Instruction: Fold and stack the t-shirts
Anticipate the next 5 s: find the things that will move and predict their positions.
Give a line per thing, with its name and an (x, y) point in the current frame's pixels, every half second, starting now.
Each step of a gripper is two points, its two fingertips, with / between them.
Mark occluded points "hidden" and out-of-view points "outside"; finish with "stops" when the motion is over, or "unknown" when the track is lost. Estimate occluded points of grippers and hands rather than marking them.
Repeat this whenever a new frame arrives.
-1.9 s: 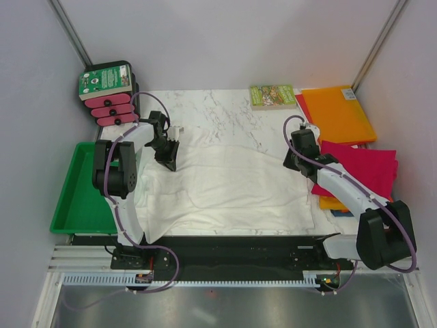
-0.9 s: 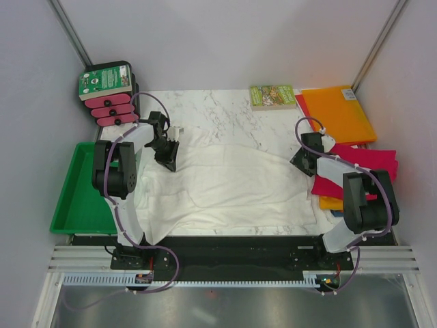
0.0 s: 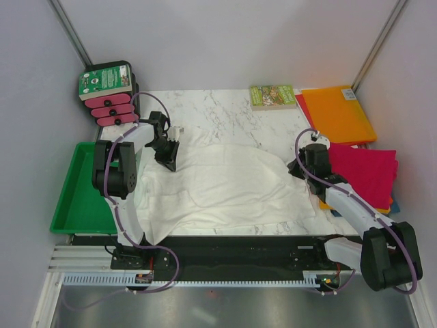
white t-shirt: (215, 186) (208, 189) (205, 192) stops
robot's right gripper: (289, 166)/(289, 166) (276, 191)/(276, 191) (276, 201)/(289, 207) (280, 190)/(281, 190) (279, 193)/(288, 196) (280, 198)/(285, 200) (278, 195)/(284, 198) (279, 202)/(284, 204) (280, 200)/(280, 200) stops

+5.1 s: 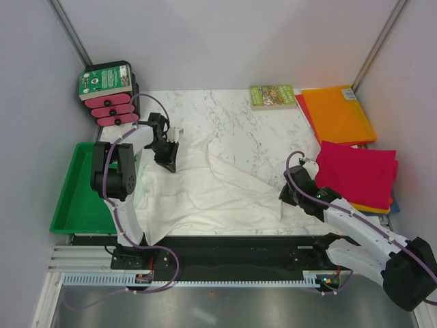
robot's left gripper: (174, 171)/(175, 171) (173, 168)/(174, 168) (174, 135)/(176, 135) (174, 155)/(176, 155) (174, 155)/(176, 155) (174, 156)/(176, 156) (174, 156)/(176, 156) (174, 156)/(176, 156) (174, 156)/(176, 156) (174, 157)/(176, 157) (173, 150)/(175, 150)
robot's right gripper: (281, 194)/(281, 194) (283, 179)/(283, 179) (280, 182)/(286, 185) (279, 195)/(291, 199) (279, 191)/(289, 195) (276, 187)/(286, 190) (277, 178)/(288, 181) (276, 180)/(286, 184) (278, 182)/(282, 183) (279, 183)/(279, 183) (276, 165)/(276, 165)

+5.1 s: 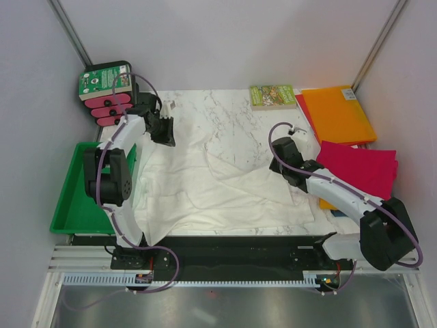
robot's left gripper: (172, 145)/(174, 145) (172, 125)/(176, 125) (175, 118)/(187, 119) (187, 126)/(197, 129) (188, 127)/(191, 127) (184, 124)/(195, 127) (187, 122)/(198, 126) (186, 119)/(197, 123) (187, 123)/(195, 127) (192, 128)/(192, 128) (189, 121)/(189, 121)
robot's right gripper: (276, 162)/(276, 162) (279, 169)/(279, 169) (277, 172)/(277, 172) (276, 172)/(276, 172) (274, 172)/(274, 172) (273, 173)/(273, 173) (273, 176)/(273, 176) (273, 177)/(273, 177) (272, 177)/(272, 177) (272, 178)/(272, 178) (272, 172)/(272, 172)

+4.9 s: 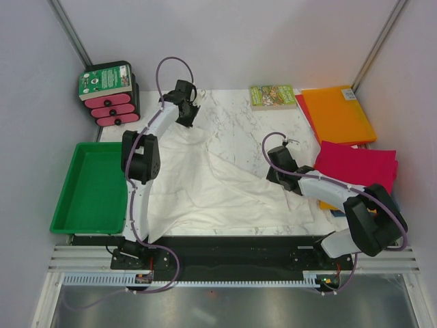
white t-shirt: (207, 190) (207, 190) (207, 190) (207, 190) (207, 190) (209, 183) (212, 174) (218, 160) stops
robot's left gripper: (190, 126)/(190, 126) (183, 118)/(193, 122) (184, 116)/(198, 121) (182, 120)/(193, 123) (189, 125)/(189, 125) (182, 109)/(182, 109) (178, 98)/(178, 98) (180, 95)/(180, 95) (174, 93)/(174, 93) (179, 93)/(179, 93) (182, 98)/(182, 98)
robot's right gripper: (272, 174)/(272, 174) (273, 172)/(273, 172) (273, 174)/(273, 174) (271, 176)/(271, 176) (271, 176)/(271, 176) (277, 159)/(277, 159) (289, 133)/(289, 133) (289, 108)/(289, 108) (292, 110)/(292, 110) (298, 124)/(298, 124) (303, 112)/(303, 112)

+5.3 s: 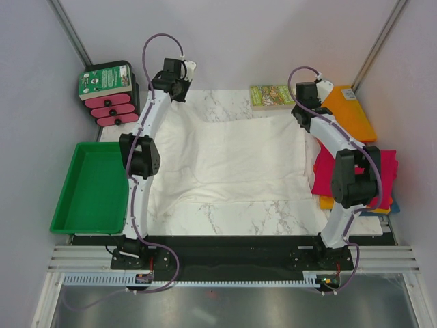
white t-shirt: (220, 161) (220, 162) (220, 170) (222, 172) (222, 173) (220, 176) stops
robot's left gripper: (182, 98)/(182, 98) (170, 88)/(170, 88) (170, 130)/(170, 130) (167, 133)/(167, 133) (166, 136)/(166, 136) (164, 147)/(164, 147) (168, 165)/(168, 165) (170, 173)/(170, 173) (171, 168)/(171, 168) (174, 173)/(174, 173) (173, 173)/(176, 174)
robot's right gripper: (303, 112)/(303, 112) (310, 118)/(310, 118) (312, 145)/(312, 145) (308, 135)/(308, 135) (310, 147)/(310, 147) (307, 148)/(307, 148) (306, 169)/(306, 169) (305, 175)/(305, 175) (305, 142)/(305, 142) (306, 169)/(306, 169) (303, 153)/(314, 160)

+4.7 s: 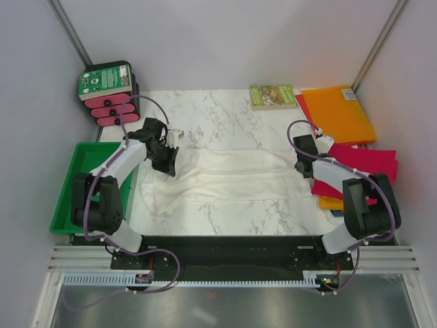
robot's left gripper: (174, 175)/(174, 175) (173, 168)/(178, 169) (176, 172)/(178, 173) (173, 183)/(175, 183) (174, 164)/(176, 165) (179, 175)/(180, 175) (185, 188)/(186, 189) (179, 165)/(183, 166) (179, 172)/(185, 173) (181, 177)/(186, 178) (184, 176)/(184, 176)
robot's right gripper: (306, 169)/(307, 169) (305, 147)/(309, 149) (295, 159)/(295, 159) (292, 176)/(292, 176) (293, 160)/(293, 160) (291, 159)/(291, 159) (290, 162)/(290, 162) (289, 164)/(289, 164) (289, 164)/(289, 164) (287, 165)/(287, 165) (285, 166)/(285, 166)

